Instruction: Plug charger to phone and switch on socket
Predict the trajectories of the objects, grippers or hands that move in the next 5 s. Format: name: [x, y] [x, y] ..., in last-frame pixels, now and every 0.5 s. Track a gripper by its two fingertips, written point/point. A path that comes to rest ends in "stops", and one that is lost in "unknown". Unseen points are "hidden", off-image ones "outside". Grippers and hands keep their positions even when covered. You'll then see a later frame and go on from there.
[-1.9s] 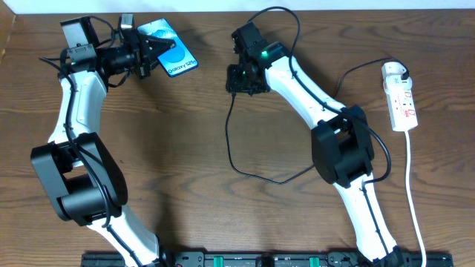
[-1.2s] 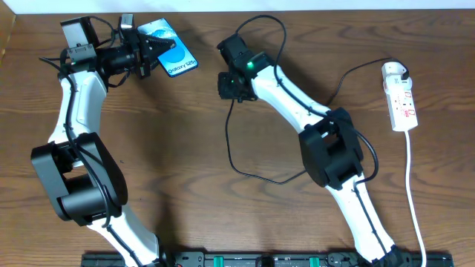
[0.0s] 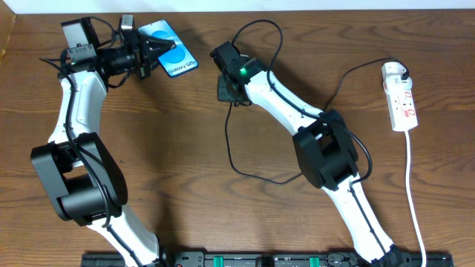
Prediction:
blue-screen Galaxy phone: [168, 48] [168, 49] [168, 49] [168, 49] [168, 49] [169, 49] [179, 50] [187, 51] [189, 51] [196, 53] [223, 58]
black charging cable: [304, 125] [318, 129] [319, 130] [319, 131] [318, 131] [317, 128] [321, 126] [323, 126] [322, 128] [321, 132] [314, 133]
robot's left gripper: [174, 46]/[174, 45] [174, 46]/[174, 45] [174, 46]/[174, 45] [174, 46]/[174, 45] [174, 46]/[174, 45] [175, 46]/[175, 46] [184, 48]/[184, 47] [195, 49]/[195, 49] [195, 49]/[195, 49] [199, 50]/[199, 49] [232, 58]/[233, 58]
robot's right gripper: [232, 93]/[232, 93] [260, 95]/[260, 95] [265, 101]/[269, 100] [260, 110]/[273, 108] [265, 110]/[265, 110] [247, 101]/[247, 101] [268, 89]/[268, 89] [266, 91]/[266, 91] [266, 90]/[266, 90] [267, 116]/[267, 116] [245, 124]/[245, 124]

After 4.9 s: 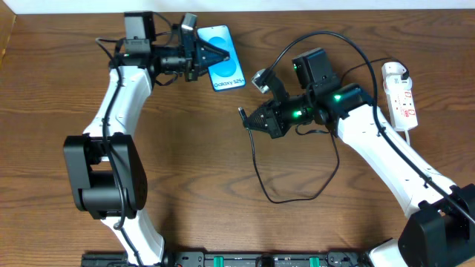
blue-screen Galaxy phone: [221, 58] [229, 60] [229, 57] [230, 56] [232, 56] stops
robot's left gripper: [229, 57]/[229, 57] [236, 60]/[236, 59] [236, 57]/[237, 56] [237, 55]/[238, 55] [239, 56]/[239, 55] stops
robot's right gripper: [245, 124]/[245, 124] [241, 115]/[241, 115] [242, 112]/[242, 112] [242, 109]/[242, 109] stops

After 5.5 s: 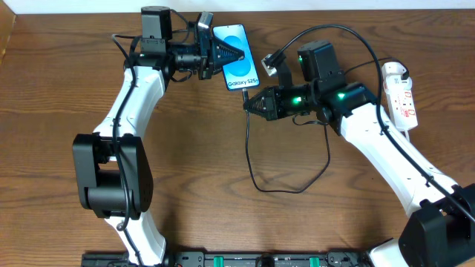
blue-screen Galaxy phone: [237, 57] [236, 56] [235, 56] [234, 55] [234, 55] [233, 54] [237, 55] [239, 58] [235, 84] [229, 102] [227, 102]
black charging cable: [310, 127] [310, 127] [310, 127] [310, 127] [310, 126] [310, 125] [311, 127] [310, 128] [313, 139] [313, 146] [312, 145]
robot's left gripper: [243, 57]/[243, 56] [242, 56]/[243, 56] [242, 56]/[242, 55] [242, 56]/[242, 55] [242, 55]/[242, 54] [242, 54]/[242, 54] [244, 56]/[244, 55] [246, 59]/[246, 58] [243, 85]/[243, 84] [232, 103]/[233, 102] [225, 93]/[226, 92]
robot's right gripper: [245, 107]/[245, 107] [245, 105]/[245, 105] [245, 103]/[245, 103] [245, 102]/[245, 102] [244, 100]/[244, 100] [243, 99]/[243, 99] [247, 102]/[249, 102] [249, 98]/[262, 98] [264, 93]/[280, 94] [268, 93]/[286, 94] [268, 92]/[287, 94]

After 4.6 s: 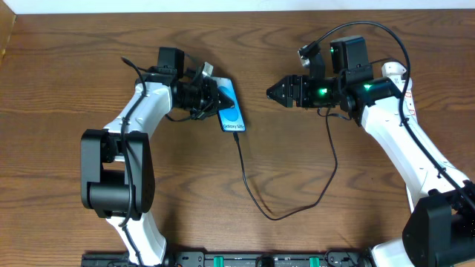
blue-screen Galaxy phone: [228, 104] [227, 101] [232, 101] [248, 107] [249, 109] [248, 112] [247, 115] stops
robot's left gripper: [231, 105]/[232, 104] [224, 92]/[225, 92] [238, 106]/[238, 106] [254, 109]/[254, 109] [253, 110]/[254, 110] [252, 115]/[253, 115] [249, 117]/[257, 112] [244, 118]/[257, 111] [236, 118]/[250, 111] [234, 117]/[248, 111] [230, 116]/[250, 108]

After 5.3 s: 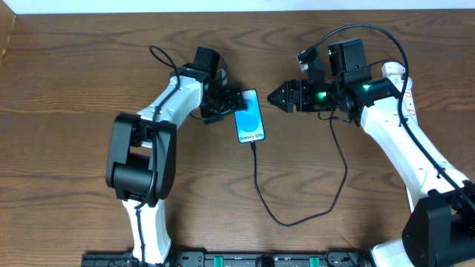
robot's left gripper: [223, 116]/[245, 108] [198, 85]/[230, 79] [194, 86]/[227, 80] stops
robot's right gripper: [269, 98]/[287, 99] [277, 101]/[293, 102] [333, 89]/[333, 89] [395, 83]/[395, 83] [425, 82]/[425, 82] [421, 86]/[421, 86] [429, 89]/[429, 89] [430, 89]/[430, 89] [430, 89]/[430, 89] [425, 92]/[425, 92] [422, 88]/[422, 88]

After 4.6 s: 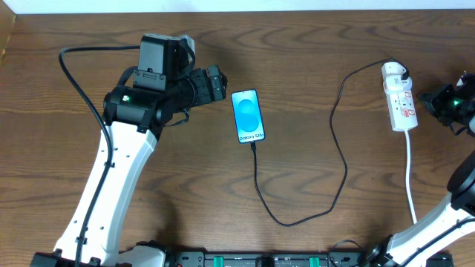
robot's right gripper: [425, 91]/[425, 91] [420, 88]/[420, 88] [415, 88]/[415, 88] [415, 88]/[415, 88] [412, 86]/[412, 86] stops

